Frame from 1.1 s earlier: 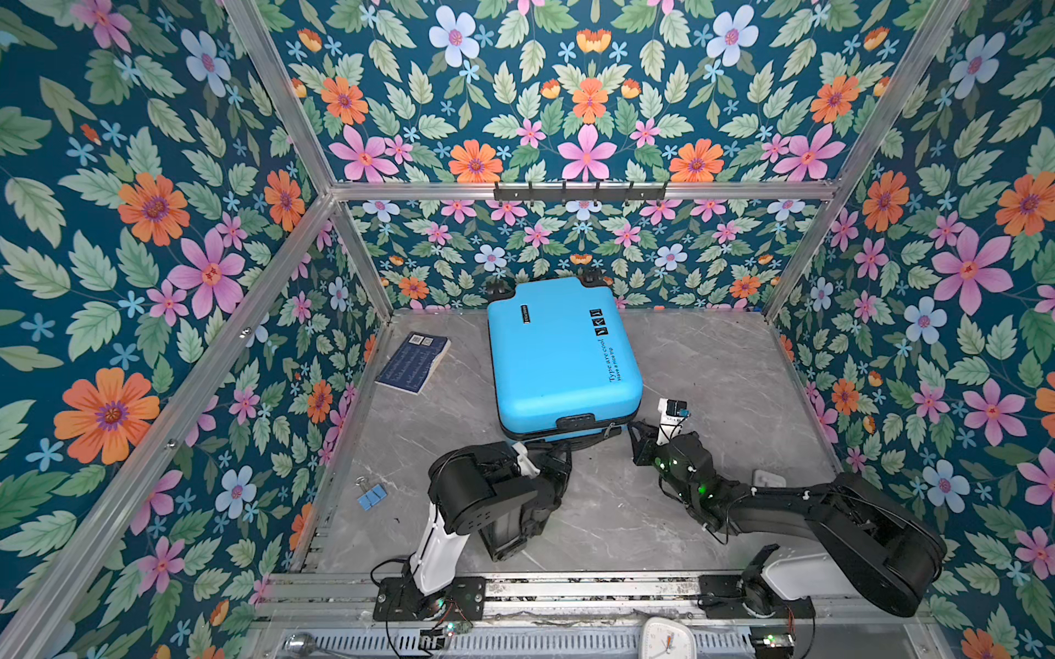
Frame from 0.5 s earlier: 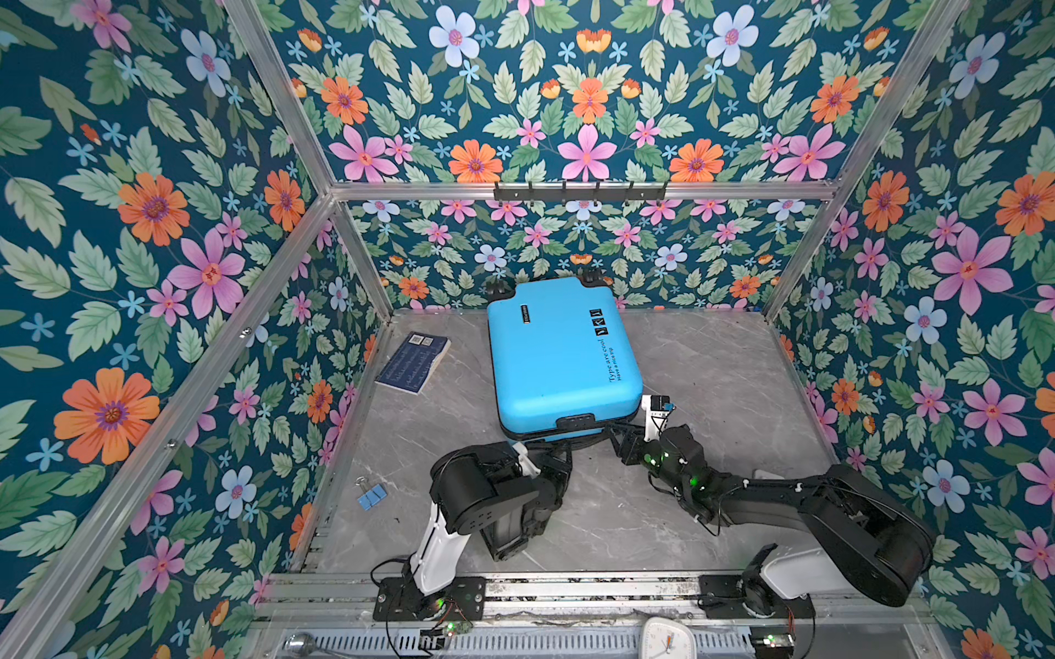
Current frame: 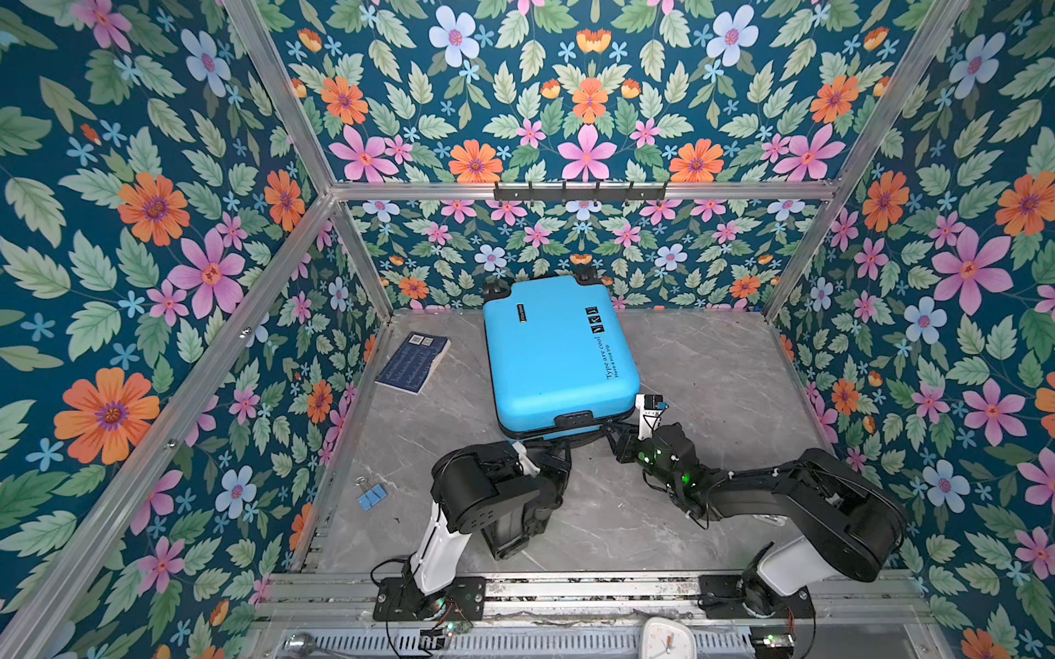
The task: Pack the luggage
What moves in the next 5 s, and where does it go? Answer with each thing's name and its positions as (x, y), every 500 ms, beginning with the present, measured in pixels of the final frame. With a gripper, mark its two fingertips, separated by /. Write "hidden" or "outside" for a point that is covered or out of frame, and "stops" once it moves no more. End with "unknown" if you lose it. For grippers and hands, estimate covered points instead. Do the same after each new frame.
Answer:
robot's left gripper: (566, 445)/(567, 441) (565, 445)/(566, 441) (566, 445)/(567, 440) (565, 445)/(566, 440) (565, 445)/(566, 441) (565, 448)/(567, 444) (567, 450)/(568, 446) (568, 455)/(569, 450) (561, 462)/(562, 457) (559, 472)/(567, 457) (539, 430)/(571, 424)
robot's right gripper: (604, 425)/(613, 425) (597, 424)/(603, 423) (595, 421)/(602, 421) (600, 418)/(601, 418) (600, 414)/(601, 414) (609, 413)/(610, 413) (617, 411)/(617, 411) (643, 406)/(643, 406) (637, 397)/(637, 397) (645, 397)/(665, 396) (688, 387)/(719, 394)

